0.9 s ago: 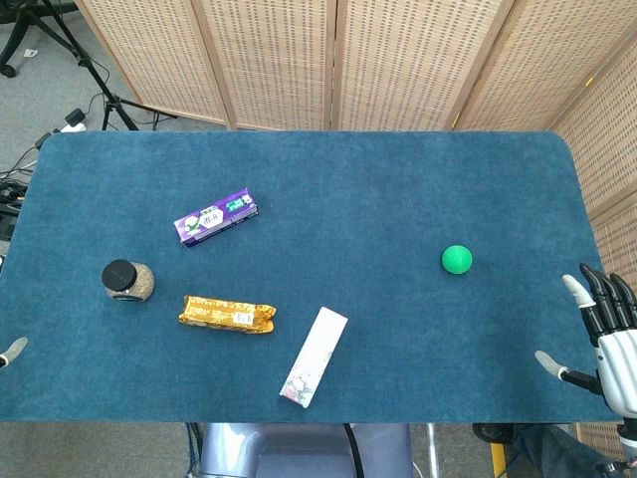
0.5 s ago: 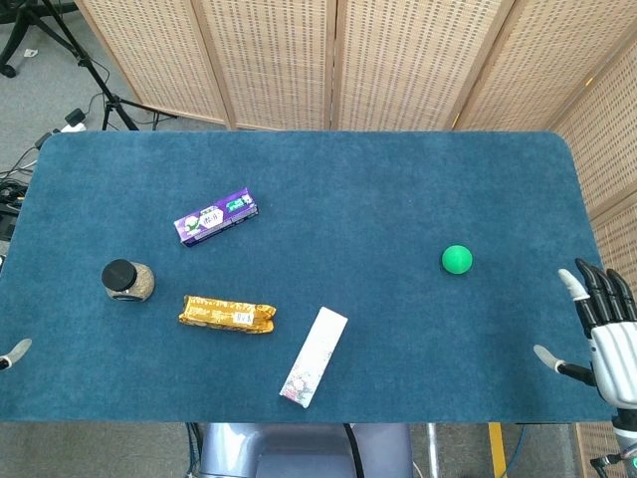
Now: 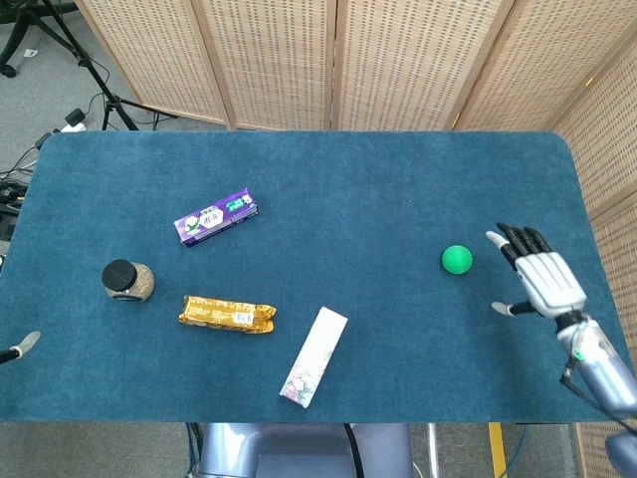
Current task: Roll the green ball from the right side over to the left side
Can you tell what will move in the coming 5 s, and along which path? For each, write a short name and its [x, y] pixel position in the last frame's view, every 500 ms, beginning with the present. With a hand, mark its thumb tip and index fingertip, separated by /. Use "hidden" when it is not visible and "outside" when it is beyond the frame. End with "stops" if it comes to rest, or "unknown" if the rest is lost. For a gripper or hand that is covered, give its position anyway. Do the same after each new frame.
green ball: [457, 260] [457, 260] [457, 260] [429, 259] [358, 261] [317, 270] [311, 265] [312, 263] [310, 270] stops
left robot hand: [38, 334]/[0, 265] [40, 325]/[0, 256] [40, 324]/[0, 255] [39, 325]/[0, 256] [40, 325]/[0, 256] [39, 326]/[0, 257] [47, 323]/[11, 249] [103, 306]/[97, 226] [200, 290]/[223, 219] [272, 296]/[306, 238] [292, 295]/[318, 248]
right robot hand: [494, 305]/[489, 234] [475, 276]/[470, 217] [455, 277]/[453, 237] [425, 276]/[425, 238] [357, 279]/[350, 238] [318, 293]/[304, 245] [320, 298]/[299, 236] [418, 298]/[421, 226] [520, 320]/[554, 247] [528, 334]/[549, 259] [531, 329]/[554, 254]

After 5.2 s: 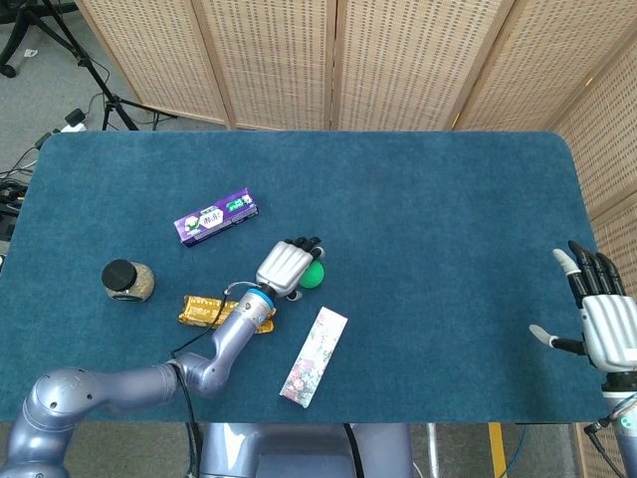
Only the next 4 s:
green ball: [310, 274] [303, 272] [221, 262] [185, 274] [174, 280] [167, 280] [166, 278] [164, 275] [161, 274]
left robot hand: [300, 295]/[322, 252] [300, 290]/[318, 252] [222, 281]/[234, 239] [188, 294]/[196, 253] [176, 300]/[185, 259] [168, 299]/[179, 259] [169, 297]/[179, 254] [167, 295]/[178, 244] [164, 294]/[176, 234]

